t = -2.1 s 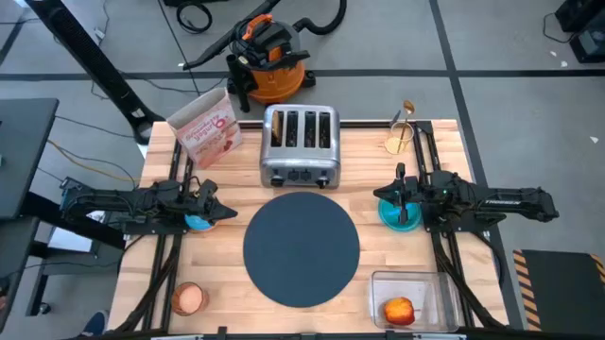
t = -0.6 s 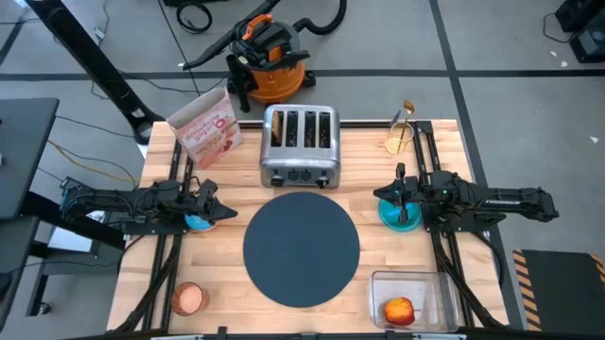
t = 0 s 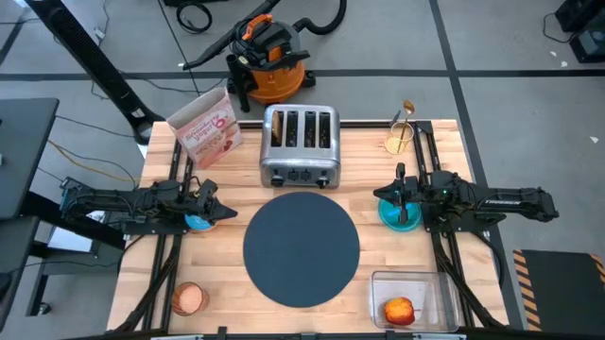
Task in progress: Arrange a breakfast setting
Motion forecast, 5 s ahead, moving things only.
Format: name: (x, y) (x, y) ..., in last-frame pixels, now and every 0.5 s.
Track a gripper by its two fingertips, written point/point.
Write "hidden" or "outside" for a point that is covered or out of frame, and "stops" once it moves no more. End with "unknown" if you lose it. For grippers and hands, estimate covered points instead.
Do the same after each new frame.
robot's left gripper: (238, 215)/(238, 214) (240, 203)/(240, 203) (239, 198)/(239, 200) (234, 193)/(234, 195) (229, 211)/(228, 213) (228, 201)/(227, 203) (250, 195)/(250, 197) (257, 194)/(257, 196) stops
robot's right gripper: (372, 193)/(372, 191) (372, 193)/(372, 191) (373, 190)/(373, 188) (380, 168)/(380, 167) (369, 195)/(369, 194) (359, 207)/(359, 207) (373, 221)/(374, 220) (377, 225)/(385, 220) (381, 225)/(388, 219) (382, 222)/(384, 220) (381, 222)/(381, 222)

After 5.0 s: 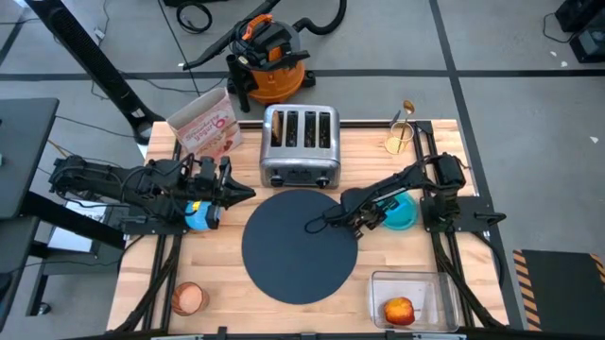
translucent teal bowl: (396, 210) (360, 216) (298, 259) (273, 267) (267, 276) stops
robot's left gripper: (257, 192)/(256, 194) (257, 194)/(257, 196) (249, 207)/(248, 208) (241, 230)/(240, 231) (249, 222)/(248, 224) (252, 225)/(251, 226) (254, 231)/(253, 233) (256, 225)/(256, 226) (222, 218)/(225, 221) (210, 219)/(219, 223) (212, 218)/(220, 223)
robot's right gripper: (381, 222)/(381, 222) (355, 235)/(355, 234) (321, 269)/(321, 269) (290, 274)/(290, 274) (292, 278)/(289, 276) (308, 264)/(305, 256) (323, 262)/(321, 254) (319, 264)/(318, 256) (313, 238)/(315, 226) (311, 246)/(315, 232) (310, 242)/(314, 229)

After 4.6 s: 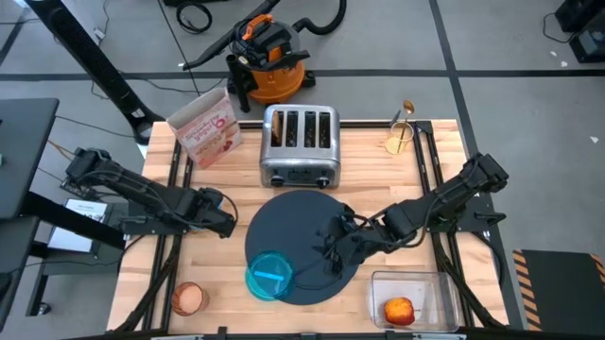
small light blue bowl: hidden hidden hidden (232, 219) (286, 233) (302, 239) stops
robot's left gripper: (210, 218)/(220, 223) (212, 218)/(220, 224) (217, 225)/(218, 225) (241, 242)/(241, 244) (286, 253)/(286, 255) (294, 252)/(294, 253) (294, 252)/(293, 254) (292, 248)/(290, 253) (270, 256)/(269, 265) (226, 297)/(230, 306) (189, 309)/(195, 316)
robot's right gripper: (312, 249)/(316, 235) (309, 239)/(314, 226) (313, 231)/(316, 218) (321, 242)/(323, 227) (349, 245)/(351, 231) (351, 247)/(354, 233) (350, 247)/(353, 234) (349, 247)/(352, 234) (346, 248)/(348, 234) (335, 264)/(335, 249) (328, 268)/(328, 253)

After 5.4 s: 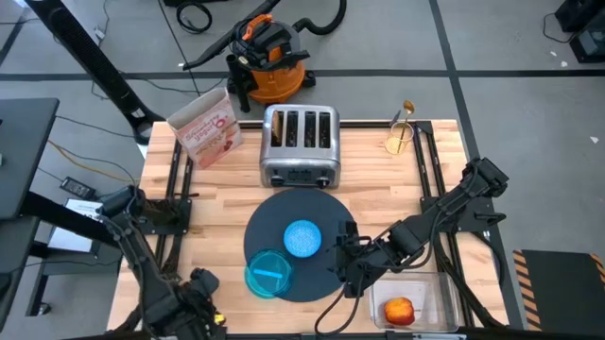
brown translucent cup: hidden hidden hidden (190, 298) (190, 297) (189, 294) (214, 267) (271, 230) (304, 211) hidden hidden
robot's left gripper: (193, 299)/(204, 308) (193, 302)/(204, 309) (196, 303)/(202, 306) (199, 301)/(205, 305) (197, 304)/(203, 308) (198, 306)/(199, 307) (221, 286)/(222, 287) (271, 241)/(271, 242) (301, 213)/(301, 214) (309, 201)/(308, 202) (307, 205)/(306, 205)
robot's right gripper: (327, 269)/(326, 253) (326, 267)/(326, 251) (323, 261)/(323, 245) (323, 261)/(323, 245) (324, 261)/(323, 245) (324, 261)/(323, 245) (340, 256)/(340, 240) (372, 259)/(375, 244) (367, 246)/(372, 233) (374, 241)/(381, 228) (370, 236)/(377, 224)

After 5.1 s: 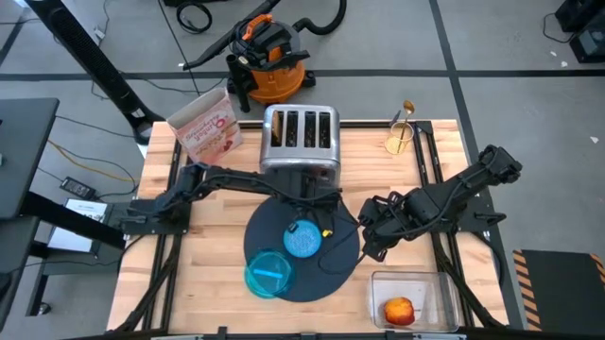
robot's left gripper: (309, 207)/(309, 207) (308, 209)/(307, 210) (308, 210)/(306, 211) (309, 209)/(306, 213) (307, 205)/(300, 214) (271, 187)/(269, 199) (243, 175)/(242, 189) (223, 162)/(223, 177) stops
robot's right gripper: (370, 236)/(377, 224) (367, 238)/(373, 226) (365, 238)/(372, 226) (359, 236)/(366, 223) (357, 232)/(364, 214) (341, 232)/(340, 212) (322, 223)/(319, 211) (319, 222)/(317, 216) (318, 219)/(318, 219) (338, 213)/(338, 212) (333, 210)/(333, 209)

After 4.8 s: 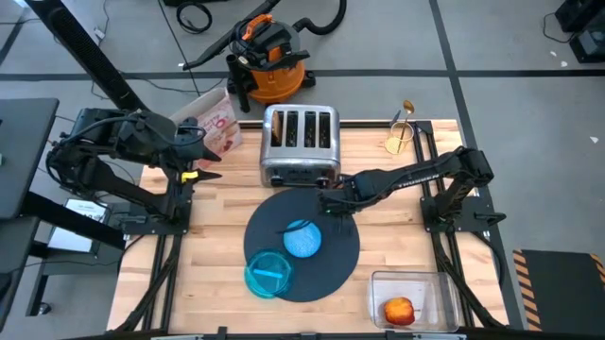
robot's left gripper: (222, 161)/(222, 176) (221, 162)/(221, 176) (221, 162)/(221, 176) (221, 162)/(221, 177) (228, 159)/(228, 174) (229, 154)/(228, 170) (231, 152)/(229, 169) (235, 148)/(234, 164) (253, 134)/(255, 149) stops
robot's right gripper: (335, 211)/(335, 210) (335, 214)/(335, 213) (333, 215)/(334, 212) (333, 217)/(334, 209) (325, 203)/(328, 192) (358, 146)/(369, 141) (388, 123)/(400, 123) (400, 110)/(411, 106) (405, 103)/(415, 99) (403, 105)/(411, 103) (403, 108)/(408, 107)

